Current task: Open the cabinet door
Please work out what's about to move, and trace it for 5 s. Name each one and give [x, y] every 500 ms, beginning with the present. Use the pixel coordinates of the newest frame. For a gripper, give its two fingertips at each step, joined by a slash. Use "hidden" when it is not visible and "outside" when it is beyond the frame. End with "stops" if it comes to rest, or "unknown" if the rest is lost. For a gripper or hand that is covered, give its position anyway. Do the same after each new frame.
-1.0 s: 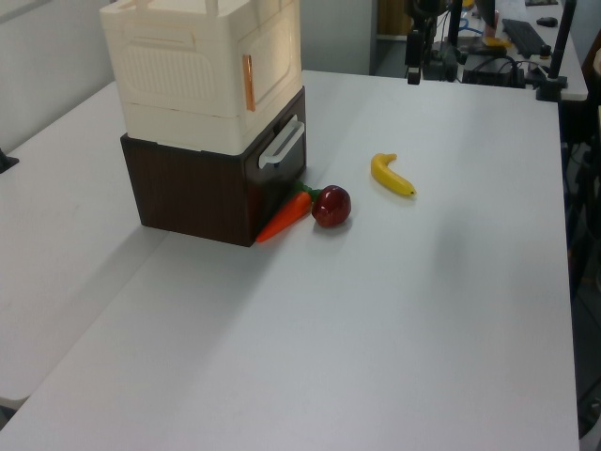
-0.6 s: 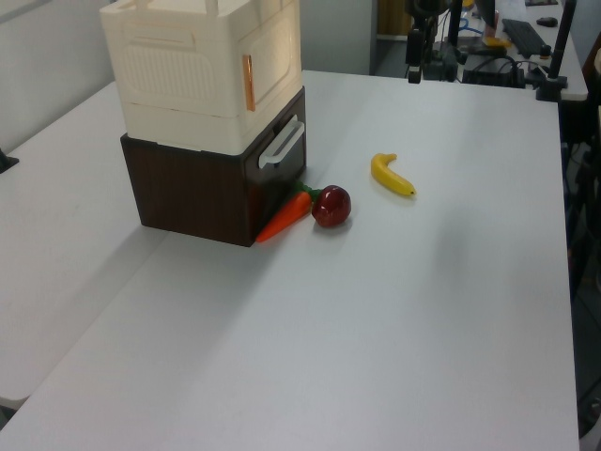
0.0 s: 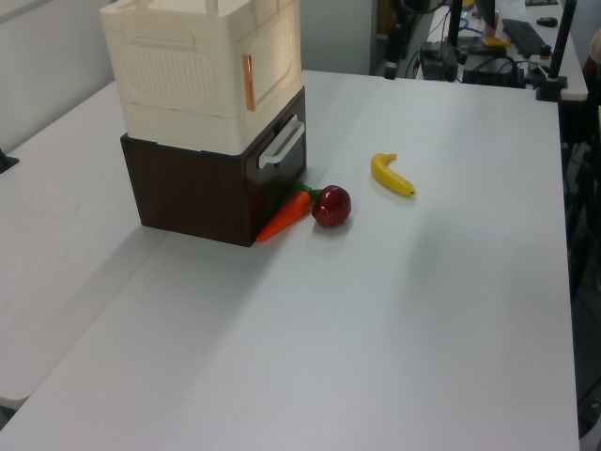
cream cabinet door with copper handle: [269, 61] [269, 61] [269, 61] [269, 61] [269, 61] [269, 61] [277, 61] [286, 62] [300, 62] [306, 61] [310, 61]
gripper: [399, 61]/[389, 80] [321, 34]/[304, 49] [278, 45]/[262, 63] [258, 68]/[245, 84] [252, 75]/[247, 81] [251, 77]/[248, 80] [272, 78]/[269, 81] [301, 83]/[291, 92] [342, 56]/[323, 74] [338, 9]/[318, 22] [298, 4]/[277, 16]

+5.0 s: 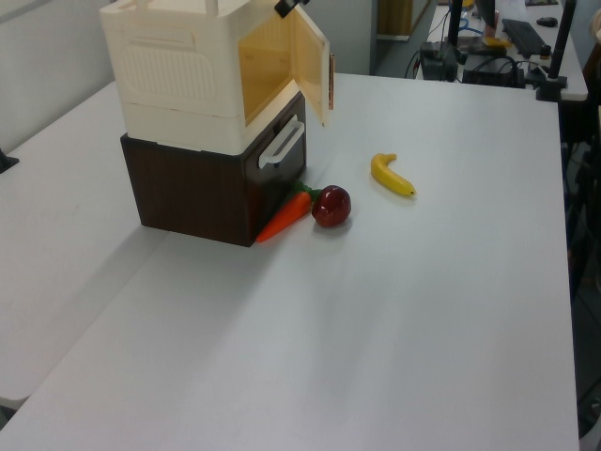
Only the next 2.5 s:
cream cabinet door with copper handle: [310, 61] [312, 60] [321, 58] [336, 55] [351, 47] [356, 39]
gripper: [298, 4]/[277, 16] [288, 40]/[268, 56] [303, 71]/[285, 91] [346, 89]/[333, 113] [388, 91]/[378, 112] [405, 93]/[393, 113]

